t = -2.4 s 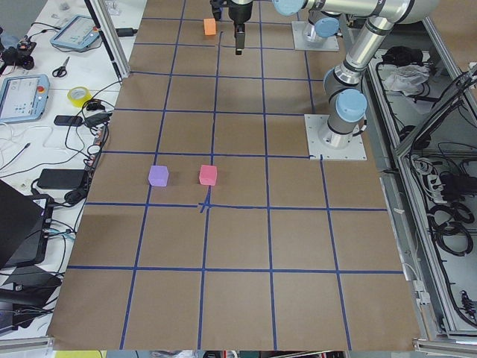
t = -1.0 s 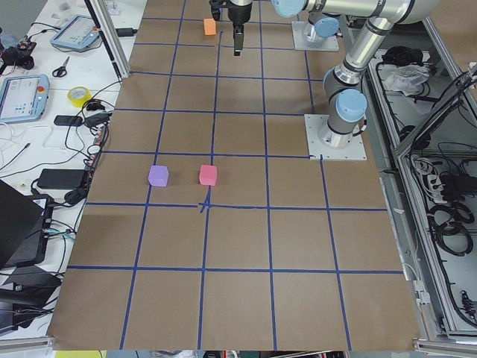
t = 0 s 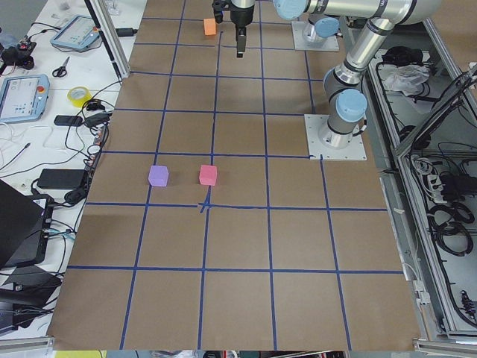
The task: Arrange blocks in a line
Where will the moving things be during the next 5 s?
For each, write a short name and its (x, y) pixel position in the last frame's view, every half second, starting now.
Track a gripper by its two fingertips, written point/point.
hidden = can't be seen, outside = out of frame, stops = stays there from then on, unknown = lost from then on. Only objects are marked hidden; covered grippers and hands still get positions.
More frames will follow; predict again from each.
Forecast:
orange block: (210, 27) (210, 27) (210, 27) (210, 27) (210, 27) (210, 27) (210, 27) (210, 27) (209, 27) (206, 25) (202, 40)
robot's left gripper: (239, 58)/(238, 41) (240, 59)/(239, 43) (240, 61)/(238, 45) (239, 62)/(238, 46) (242, 66)/(240, 50) (242, 68)/(240, 51) (244, 70)/(242, 54) stops
robot's right gripper: outside outside outside (211, 7)/outside (203, 18)/(201, 7) (203, 24)/(202, 14) (205, 28)/(204, 18) (207, 29)/(206, 20) (207, 28)/(206, 22) (204, 24)/(204, 18) (199, 36)/(199, 30)

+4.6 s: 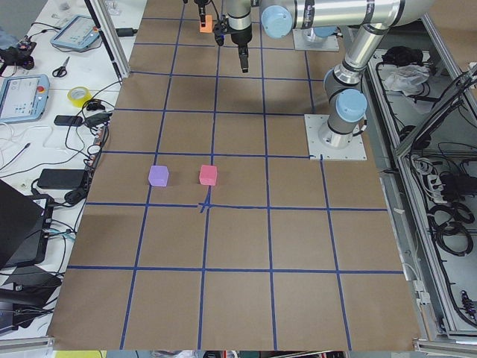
orange block: (206, 25) (201, 43) (198, 58) (198, 68) (198, 77) stops
robot's left gripper: (245, 72)/(244, 56) (243, 72)/(241, 56) (232, 73)/(232, 57) (226, 74)/(229, 59) (221, 70)/(224, 55) (222, 70)/(221, 55) (222, 68)/(221, 53) (216, 74)/(215, 59) (199, 81)/(200, 65) (185, 81)/(188, 66) (186, 84)/(189, 71)
robot's right gripper: (203, 25)/(203, 20) (198, 40)/(198, 34) (193, 63)/(194, 57) (193, 78)/(194, 71) (194, 81)/(196, 72) (193, 68)/(197, 57) (194, 32)/(197, 21) (211, 6)/outside outside outside outside

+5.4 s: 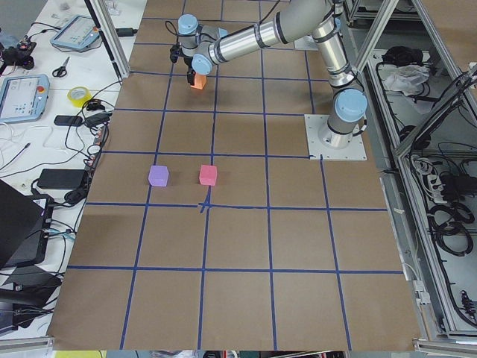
orange block: (198, 80) (198, 80) (197, 82) (193, 86) (188, 89) (183, 106) (177, 135) (179, 153) (182, 171) (184, 173) (186, 174)
robot's left gripper: (194, 84)/(197, 71) (199, 82)/(202, 69) (195, 86)/(198, 73) (194, 88)/(196, 81) (187, 90)/(188, 82) (175, 114)/(174, 105) (172, 142)/(172, 132) (172, 161)/(172, 151) (176, 176)/(175, 166) (180, 182)/(179, 172) (182, 183)/(181, 172)

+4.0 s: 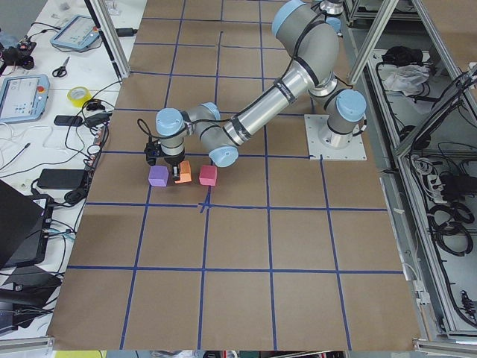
robot's left gripper: (176, 177)/(176, 166) (180, 183)/(180, 172) (182, 183)/(181, 172) (183, 183)/(182, 172) (184, 181)/(183, 165) (186, 164)/(185, 146) (197, 137)/(197, 118) (211, 92)/(211, 75) (224, 64)/(222, 48) (222, 61)/(222, 46) (222, 60)/(222, 46)

